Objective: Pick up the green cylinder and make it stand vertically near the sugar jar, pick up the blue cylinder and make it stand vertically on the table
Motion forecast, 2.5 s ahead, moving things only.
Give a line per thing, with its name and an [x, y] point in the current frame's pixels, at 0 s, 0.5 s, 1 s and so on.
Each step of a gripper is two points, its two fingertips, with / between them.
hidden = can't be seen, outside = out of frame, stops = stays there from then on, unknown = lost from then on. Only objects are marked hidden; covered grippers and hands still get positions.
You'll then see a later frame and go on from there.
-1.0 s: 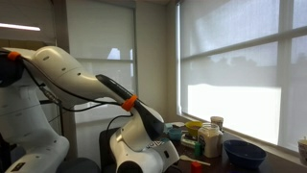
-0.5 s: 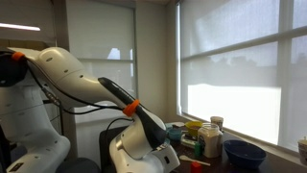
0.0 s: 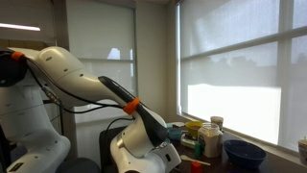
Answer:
gripper: [173, 156]/[159, 151] [178, 151]/[160, 146] [183, 138]/[164, 135] [190, 133]/[171, 130] [191, 136]/[173, 130] [192, 138]/[174, 131]

